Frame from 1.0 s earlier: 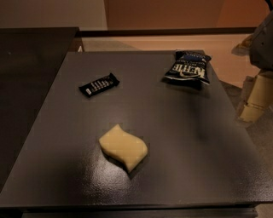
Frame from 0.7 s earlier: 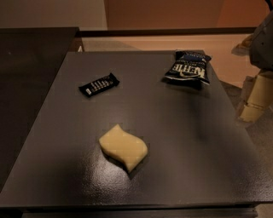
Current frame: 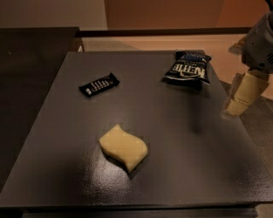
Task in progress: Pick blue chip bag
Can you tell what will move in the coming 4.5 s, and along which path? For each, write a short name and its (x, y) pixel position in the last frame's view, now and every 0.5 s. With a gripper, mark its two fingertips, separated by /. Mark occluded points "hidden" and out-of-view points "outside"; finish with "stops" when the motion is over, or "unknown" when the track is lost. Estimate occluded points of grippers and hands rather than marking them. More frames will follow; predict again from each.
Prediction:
blue chip bag: (189, 68) (189, 68) (189, 68) (189, 68) (189, 68) (189, 68) (189, 67) (187, 67) (185, 66) (182, 63)
robot gripper: (227, 116)/(230, 50) (214, 107)/(227, 50) (201, 98)/(224, 50) (195, 93)/(218, 54) (190, 89)/(212, 58) (186, 86)/(209, 59) (186, 82)/(204, 62) (188, 78)/(199, 67) (190, 75)/(195, 70) (190, 67)/(194, 63)

